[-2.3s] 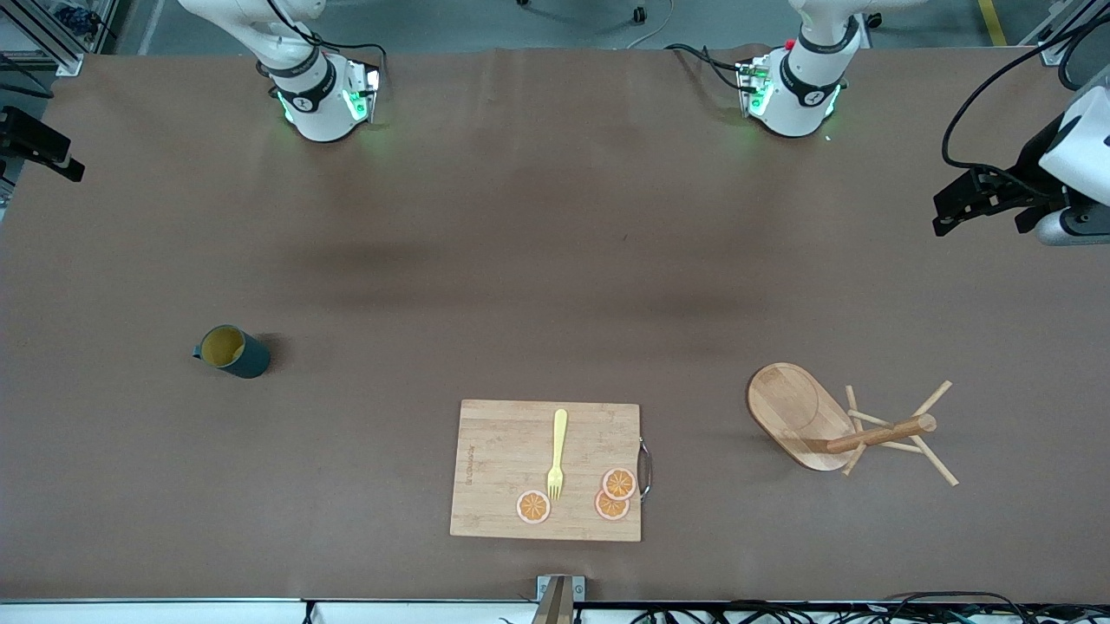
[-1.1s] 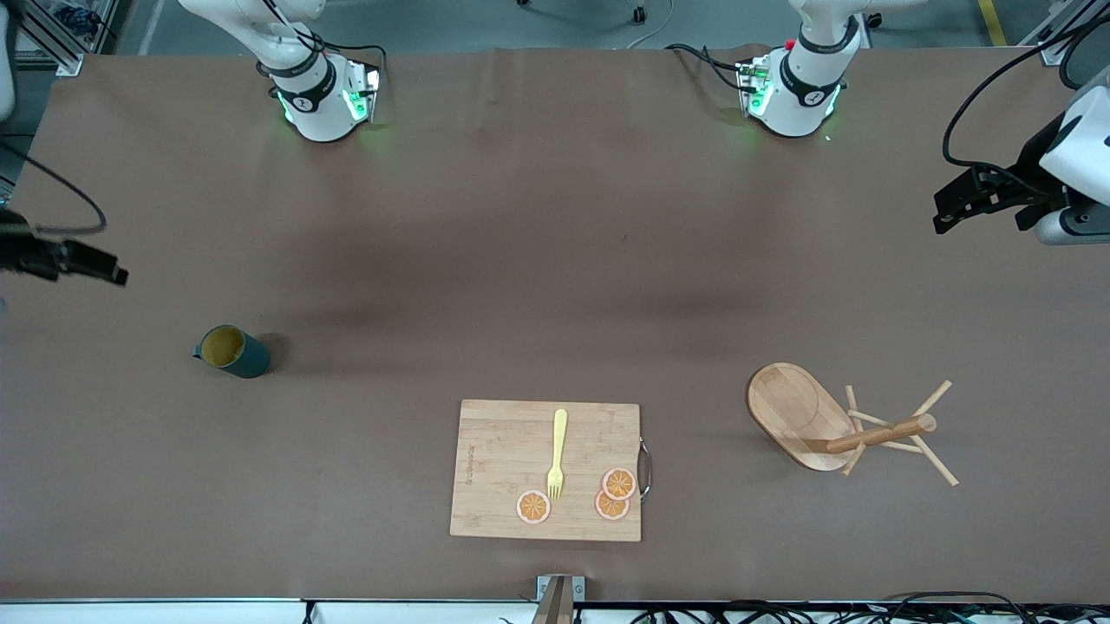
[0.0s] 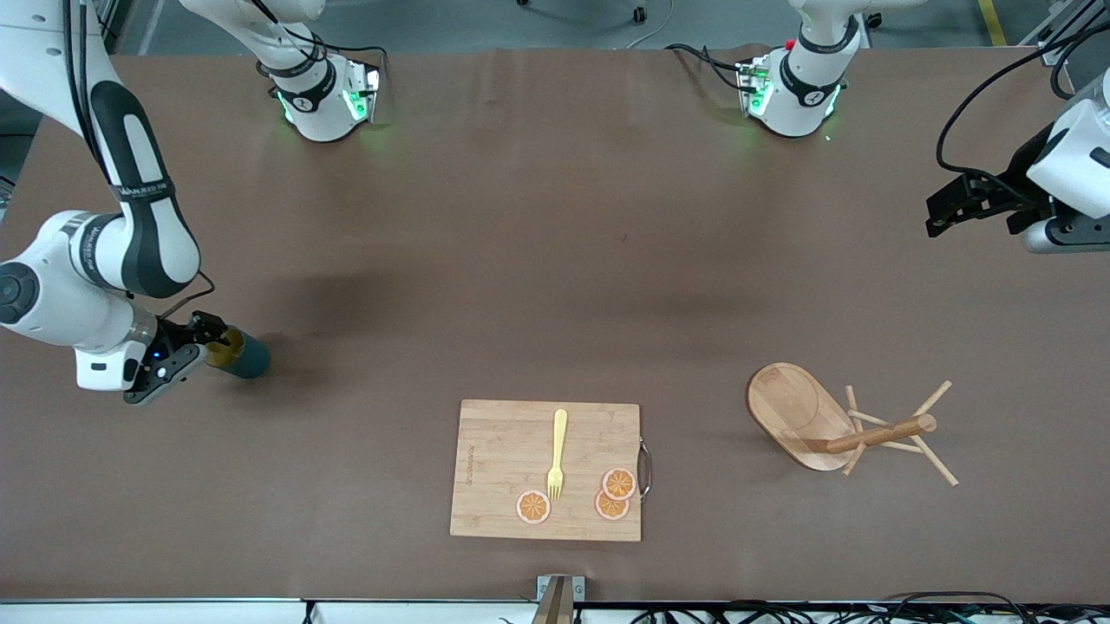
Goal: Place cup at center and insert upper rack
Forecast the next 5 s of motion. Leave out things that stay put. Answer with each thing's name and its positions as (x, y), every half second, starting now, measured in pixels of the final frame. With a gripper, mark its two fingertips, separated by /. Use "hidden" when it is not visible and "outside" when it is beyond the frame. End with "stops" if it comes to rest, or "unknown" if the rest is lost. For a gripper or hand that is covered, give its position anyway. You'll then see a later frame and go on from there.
dark teal cup: (234, 352) (234, 352) (242, 349) (289, 335) (380, 309) (470, 282) (539, 267) (568, 274) (561, 277) stops
robot's left gripper: (931, 231)/(1006, 229) (931, 230)/(1006, 227) (930, 230)/(1005, 227) (930, 230)/(1005, 227) (930, 230)/(1005, 227) (930, 229)/(1005, 226) (930, 228)/(1004, 226) (929, 228)/(1004, 226) (924, 229)/(999, 226) (895, 244)/(968, 244) (819, 257)/(887, 245)
robot's right gripper: (180, 374)/(222, 342) (198, 376)/(229, 350) (219, 363)/(221, 362) (255, 353)/(257, 352) (375, 320)/(377, 320) (465, 284)/(467, 283) (525, 267)/(527, 267) (550, 276)/(552, 276) (539, 279)/(541, 279) (526, 280)/(552, 278) (498, 265)/(548, 260)

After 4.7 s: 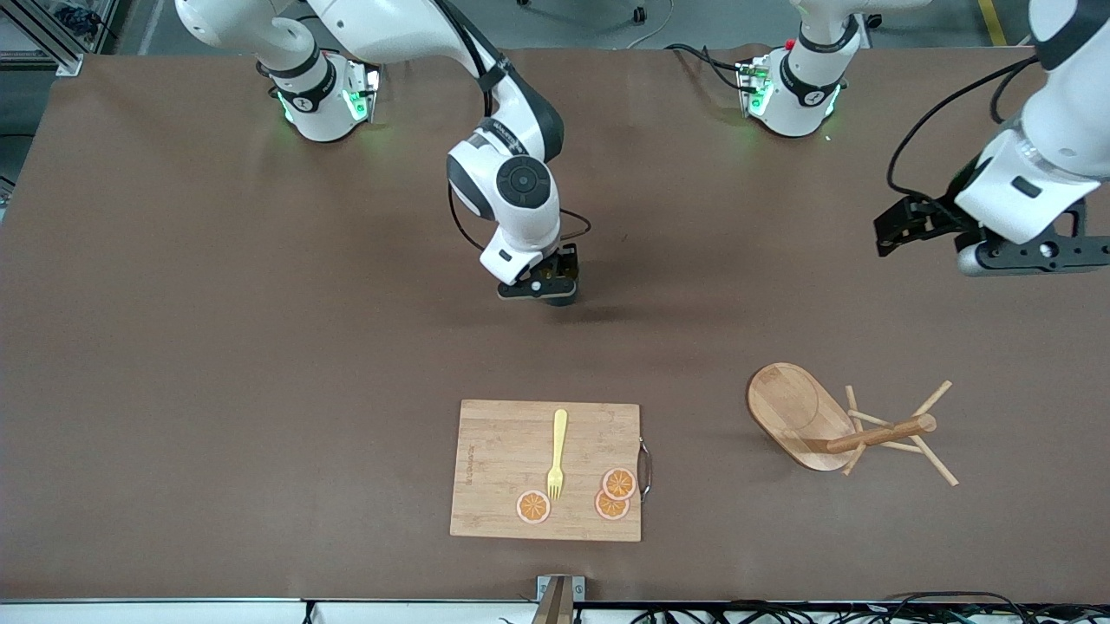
dark teal cup: (557, 277) (557, 277) (557, 277) (557, 277) (557, 277) (557, 277) (557, 277) (557, 277) (557, 277) (568, 286) (588, 300)
robot's left gripper: (883, 250)/(956, 248) (766, 252)/(832, 237) (626, 252)/(681, 226) (553, 264)/(592, 230) (522, 265)/(552, 236) (514, 267)/(542, 238) (513, 273)/(540, 245) (521, 276)/(545, 251) (528, 277)/(546, 257) (530, 276)/(542, 262) (527, 274)/(533, 267)
robot's right gripper: (518, 276)/(557, 273) (460, 276)/(512, 272) (263, 324)/(320, 314) (100, 306)/(160, 308) (52, 280)/(121, 281) (36, 279)/(105, 280) (47, 273)/(115, 272) (28, 242)/(100, 241) outside/(74, 205) outside/(74, 198) (4, 199)/(82, 198)

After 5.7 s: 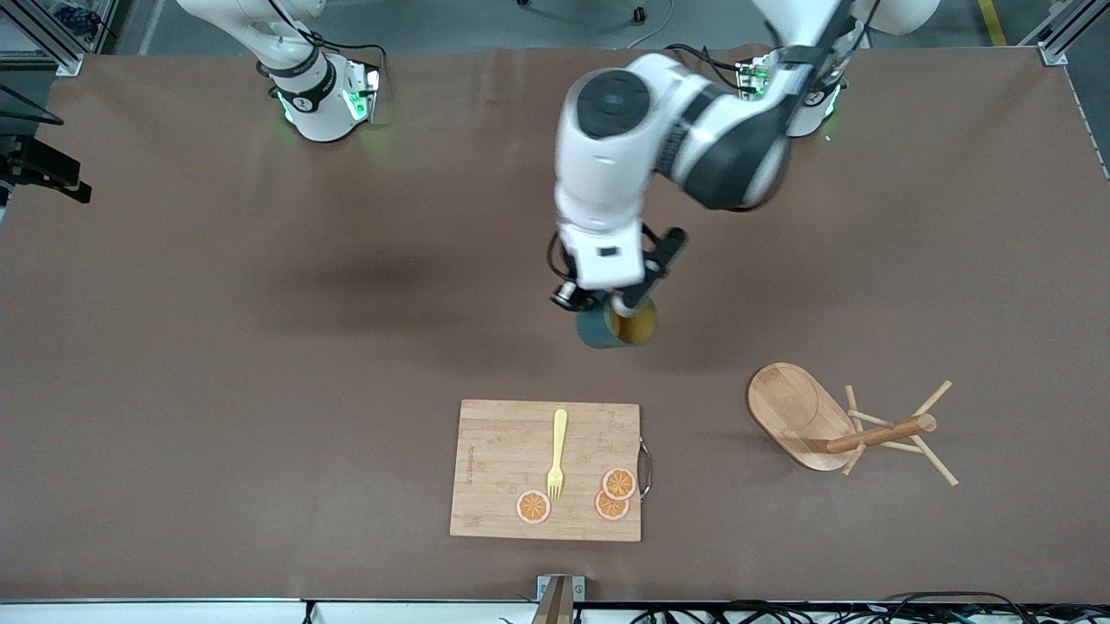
dark teal cup: (616, 321) (693, 360) (770, 399) (802, 411) (811, 409) (824, 410) (843, 417) stops
robot's left gripper: (579, 306)/(587, 297) (693, 355)/(699, 344) (780, 390)/(783, 379) (807, 401)/(806, 389) (809, 392)/(809, 381) (829, 397)/(828, 386) (852, 404)/(850, 394) (862, 407)/(859, 397) (870, 414)/(864, 393) (879, 413)/(871, 372) (831, 339)/(872, 319)

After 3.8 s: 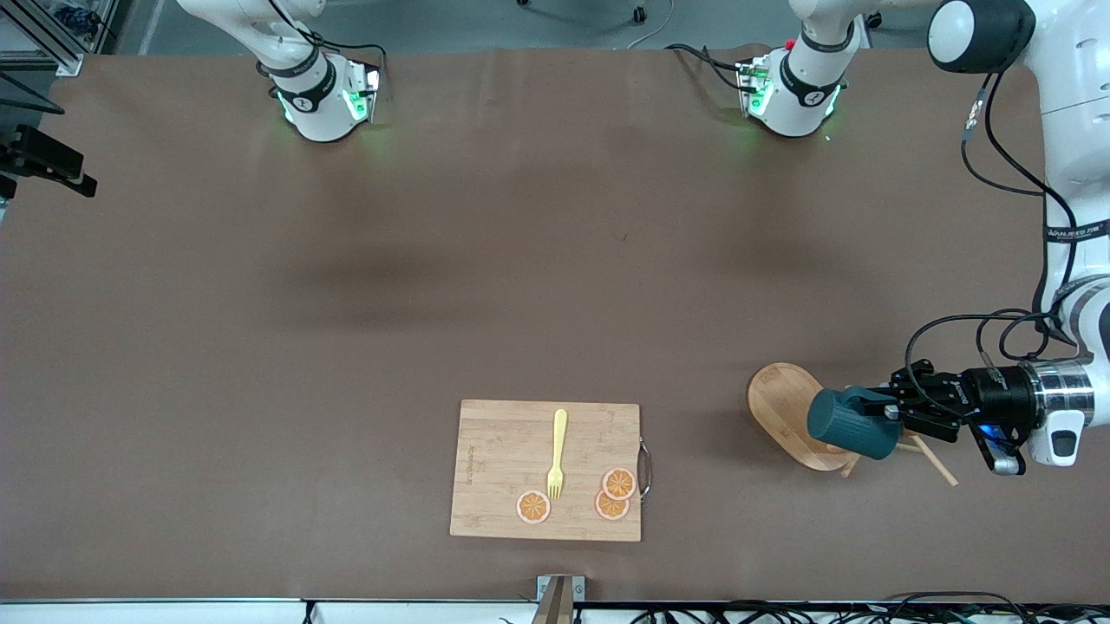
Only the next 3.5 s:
robot's left gripper: (865, 409)/(862, 398) (884, 424)/(870, 383) (837, 368)/(857, 338) (875, 309)/(939, 297) (910, 249)/(984, 241) (924, 218)/(997, 211) (919, 212)/(991, 207) (915, 209)/(987, 205)

